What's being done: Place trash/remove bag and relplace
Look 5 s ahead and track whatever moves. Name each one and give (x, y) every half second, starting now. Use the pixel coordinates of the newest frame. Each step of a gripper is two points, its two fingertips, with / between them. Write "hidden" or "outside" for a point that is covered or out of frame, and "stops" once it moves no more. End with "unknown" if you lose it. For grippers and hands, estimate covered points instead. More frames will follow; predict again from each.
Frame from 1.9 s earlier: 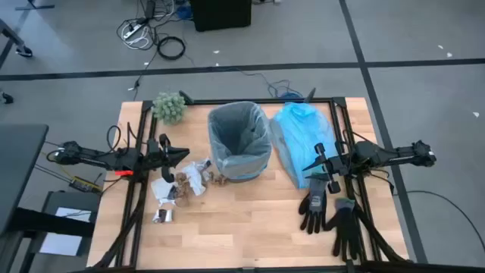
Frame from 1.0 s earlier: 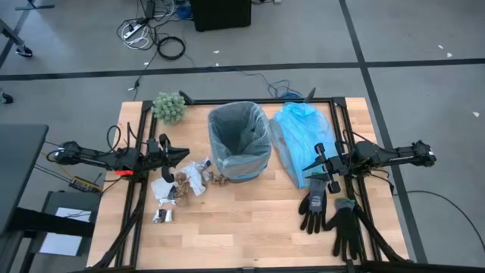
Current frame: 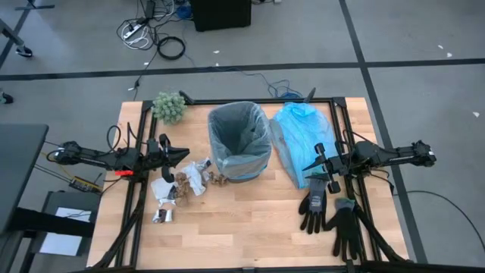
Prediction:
robot's left gripper: (190, 151)/(190, 153) (190, 151)/(190, 153) (190, 150)/(190, 153) (177, 139)/(177, 141) (165, 132)/(165, 134) (157, 128)/(155, 129) (178, 138)/(177, 140) (193, 173)/(191, 175) (204, 200)/(202, 202) (218, 208)/(217, 210) (232, 183)/(232, 185)
robot's right gripper: (305, 177)/(303, 171) (305, 175)/(303, 169) (302, 166)/(302, 159) (310, 136)/(309, 134) (309, 125)/(309, 122) (291, 111)/(291, 108) (258, 118)/(259, 114) (255, 178)/(251, 173) (287, 210)/(285, 204) (276, 211)/(275, 206) (259, 187)/(259, 182)

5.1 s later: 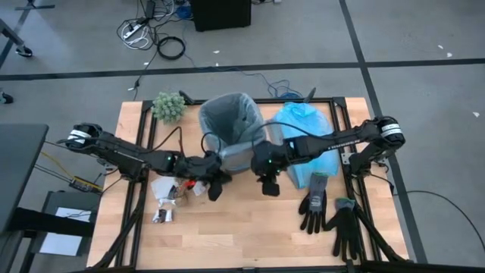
gray trash bin with plastic liner: (232, 133) (230, 117) (236, 113) (243, 110) stops
crumpled brown paper: hidden (218, 179) (218, 179) (218, 179) (218, 179) (218, 179) (218, 179) (217, 178) (216, 172) (214, 163) (219, 140)
robot's left gripper: (232, 177)/(233, 179) (234, 148)/(235, 150) (254, 156)/(255, 157) (273, 156)/(274, 158) (244, 170)/(244, 172) (205, 158)/(206, 161) (192, 163)/(193, 166) (186, 170)/(187, 173) (194, 176)/(195, 178) (199, 175)/(199, 178) (205, 172)/(206, 174)
robot's right gripper: (255, 181)/(255, 176) (256, 152)/(257, 147) (275, 142)/(278, 137) (288, 138)/(291, 133) (275, 153)/(277, 148) (250, 176)/(249, 170) (226, 182)/(226, 176) (221, 183)/(221, 176) (224, 178)/(224, 178) (223, 176)/(223, 175) (225, 141)/(225, 141)

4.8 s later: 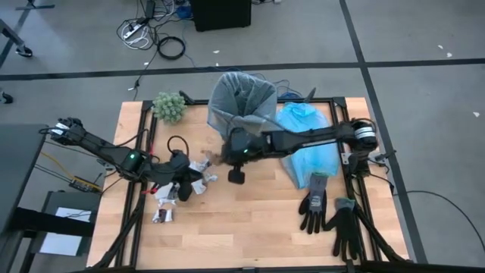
crumpled brown paper: (213, 157) (227, 113) (236, 93) hidden hidden hidden hidden hidden hidden hidden hidden
robot's left gripper: (203, 175)/(204, 177) (205, 170)/(206, 172) (207, 170)/(207, 172) (206, 169)/(207, 171) (205, 170)/(206, 172) (206, 169)/(207, 172) (202, 171)/(202, 174) (201, 178)/(200, 181) (182, 187)/(180, 189) (170, 181)/(169, 183) (176, 182)/(175, 183)
robot's right gripper: (221, 159)/(221, 159) (234, 115)/(234, 115) (242, 95)/(242, 95) (240, 104)/(245, 97) (224, 137)/(225, 127) (214, 163)/(213, 153) (210, 180)/(209, 171) (208, 182)/(209, 174) (208, 183)/(209, 175) (214, 185)/(215, 177) (213, 180)/(214, 173)

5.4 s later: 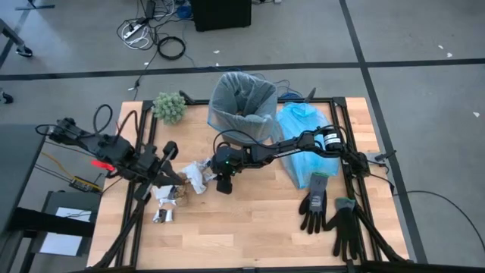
small white paper scrap: (210, 177) (210, 177) (208, 178) (206, 178) (206, 167) (215, 129) (227, 100) hidden hidden hidden hidden
brown paper ball: (183, 187) (183, 187) (184, 187) (187, 186) (199, 185) (204, 186) stops
robot's left gripper: (185, 184)/(185, 185) (191, 180)/(191, 181) (196, 178)/(195, 179) (195, 175)/(195, 176) (197, 171)/(196, 172) (197, 170)/(197, 170) (197, 169)/(197, 170) (197, 169)/(197, 170) (196, 157)/(198, 160) (200, 155)/(205, 160) (204, 159)/(210, 163)
robot's right gripper: (212, 179)/(213, 173) (213, 182)/(213, 176) (214, 181)/(214, 178) (211, 181)/(211, 181) (210, 172)/(210, 172) (221, 128)/(221, 128) (236, 102)/(236, 102) (230, 104)/(236, 97) (218, 125)/(222, 114) (224, 121)/(227, 110) (226, 129)/(229, 118)

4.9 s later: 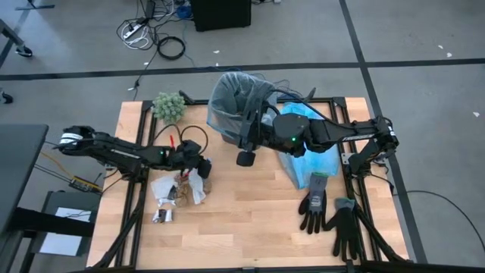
white paper towel: (196, 184) (196, 184) (196, 184) (201, 171) (210, 167) (213, 174) (212, 173) (210, 164) (220, 146) (233, 127) (244, 112)
small foil wrapper: (205, 164) hidden hidden hidden (236, 147) (237, 162) (237, 158) stops
brown paper ball: (204, 186) (204, 186) (204, 186) (214, 181) (213, 180) hidden hidden (212, 180) stops
robot's left gripper: (204, 158)/(210, 162) (201, 160)/(208, 164) (211, 159)/(211, 160) (230, 149)/(230, 150) (238, 135)/(238, 136) (235, 150)/(236, 155) (214, 150)/(217, 153) (221, 145)/(221, 145) (228, 85)/(228, 85) (250, 57)/(251, 57) (267, 76)/(271, 81)
robot's right gripper: (225, 129)/(228, 117) (229, 127)/(232, 116) (232, 121)/(236, 111) (236, 116)/(241, 106) (249, 106)/(255, 96) (248, 118)/(252, 108) (257, 141)/(260, 134) (251, 142)/(253, 135) (251, 145)/(253, 138) (249, 149)/(251, 142) (251, 150)/(254, 143)

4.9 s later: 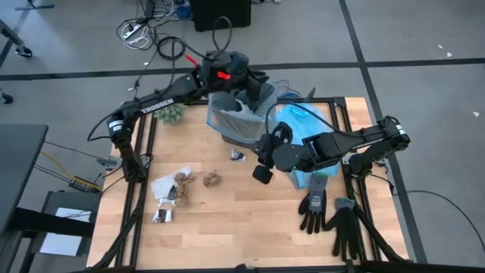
small foil wrapper: (237, 155) (237, 155) (237, 155) (237, 155) (237, 155) hidden hidden hidden (223, 140) (228, 120) (235, 96)
robot's left gripper: (266, 74)/(269, 78) (248, 82)/(250, 92) (221, 107)/(223, 117) (207, 118)/(211, 128) (194, 134)/(199, 142) (188, 153)/(193, 160) (189, 156)/(194, 164) (189, 157)/(194, 164) (193, 153)/(198, 161) (198, 152)/(203, 159) (210, 158)/(215, 166)
robot's right gripper: (251, 150)/(253, 143) (251, 158)/(253, 151) (242, 160)/(244, 152) (241, 172)/(244, 159) (239, 170)/(241, 157) (235, 161)/(237, 150) (237, 169)/(238, 160) (237, 170)/(237, 170) (229, 153)/(229, 153) (243, 114)/(243, 114) (243, 100)/(243, 100)

